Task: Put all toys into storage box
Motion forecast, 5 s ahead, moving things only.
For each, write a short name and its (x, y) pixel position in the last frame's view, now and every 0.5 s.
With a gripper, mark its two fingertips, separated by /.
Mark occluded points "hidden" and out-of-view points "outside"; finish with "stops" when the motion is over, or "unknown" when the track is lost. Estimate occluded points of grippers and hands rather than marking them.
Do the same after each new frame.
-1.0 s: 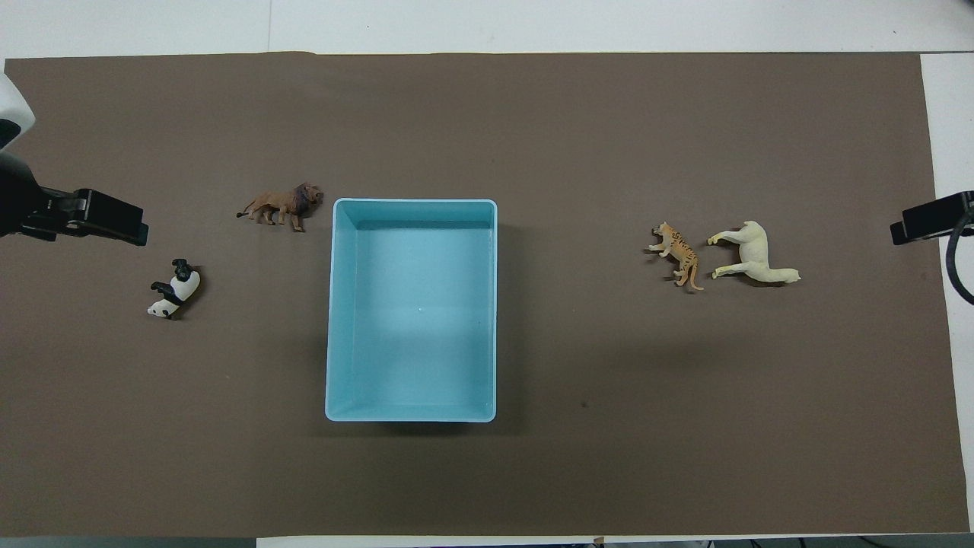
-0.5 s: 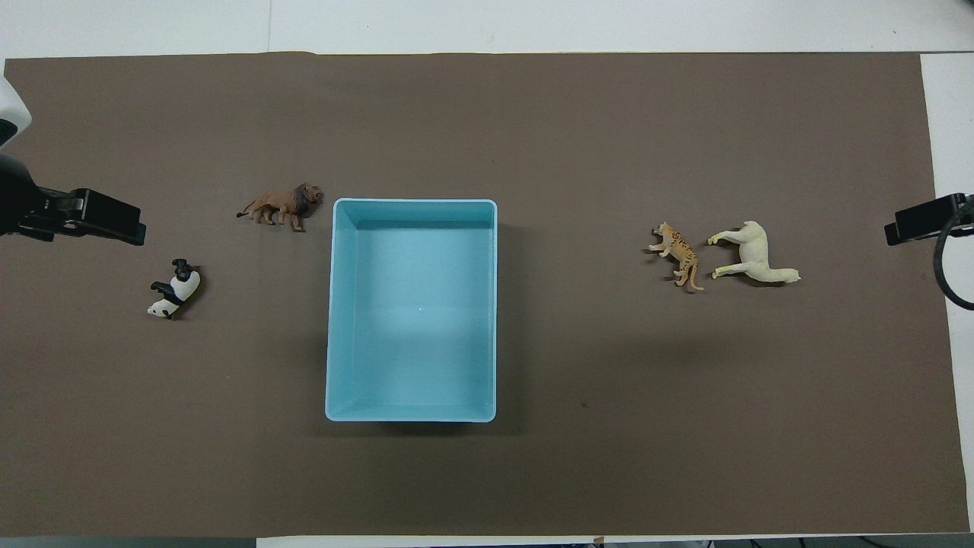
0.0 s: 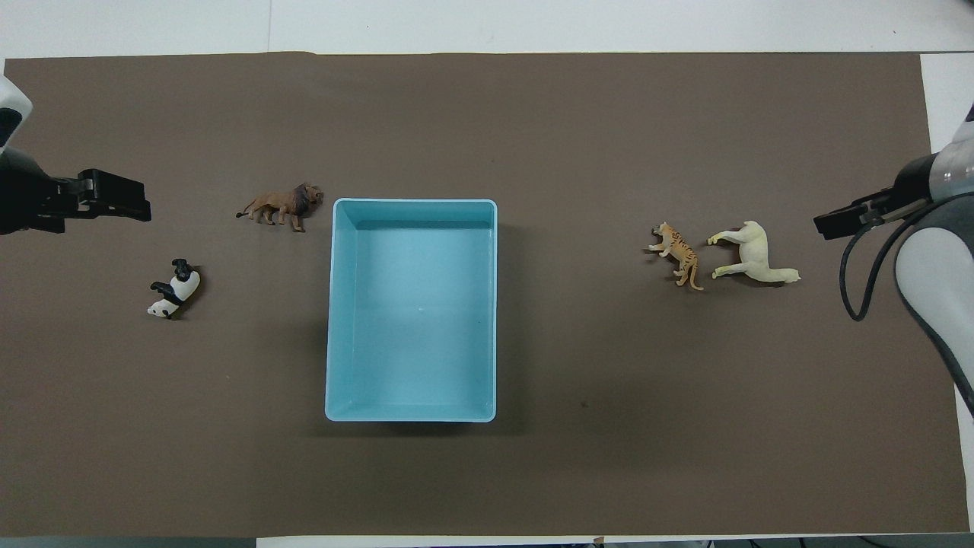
toy panda: (175, 289) (175, 289) (175, 289) (175, 289) (170, 285) (164, 258) (225, 235) (404, 278) (461, 320) hidden hidden
cream toy llama: (752, 254) (752, 254) (752, 254) (752, 254) (752, 254) (757, 246) (762, 218) (741, 178) (661, 190) (493, 245) (417, 272)
robot's left gripper: (139, 210)/(57, 222) (139, 249)/(73, 250) (177, 288)/(118, 280) (183, 293)/(127, 285) (190, 302)/(145, 296) (174, 288)/(155, 287) (224, 231)/(202, 236) (438, 289)/(419, 299) (372, 250)/(324, 294) (269, 191)/(261, 252) (257, 182)/(267, 238)
robot's right gripper: (888, 195)/(823, 222) (814, 212)/(787, 263) (793, 227)/(780, 280) (799, 237)/(789, 288) (790, 244)/(781, 293) (782, 258)/(778, 277) (788, 240)/(784, 253) (762, 207)/(751, 217) (668, 218)/(652, 221) (448, 295)/(432, 296) (442, 300)/(399, 302)

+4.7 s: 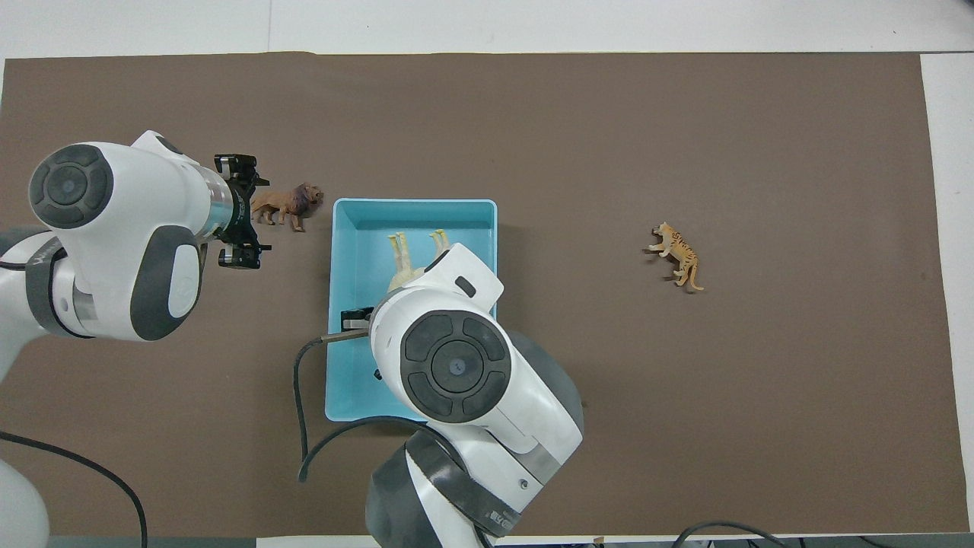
brown toy lion: (285, 205) (285, 205) (285, 205) (285, 205) (285, 205) (285, 205) (336, 209) (391, 216) (460, 276) hidden hidden
orange toy tiger: (677, 256) hidden hidden hidden (678, 255) (679, 254) (657, 232) (627, 213) (482, 254) (431, 322) (425, 371)
robot's left gripper: (259, 183)/(262, 242) (286, 193)/(296, 246) (287, 187)/(305, 237) (285, 184)/(306, 232) (285, 185)/(307, 232) (289, 190)/(306, 226) (272, 138)/(289, 182) (396, 200)/(396, 255) (351, 210)/(340, 279) (182, 206)/(135, 268) (165, 260)/(82, 274)
robot's right gripper: (406, 311)/(389, 312) (497, 271)/(433, 282) (652, 179)/(599, 213) (682, 194)/(645, 236) (702, 223)/(666, 262) (695, 238)/(662, 273) (689, 243)/(676, 256) (638, 208)/(619, 218) (506, 256)/(484, 263) (442, 305)/(397, 318) (573, 233)/(506, 251)

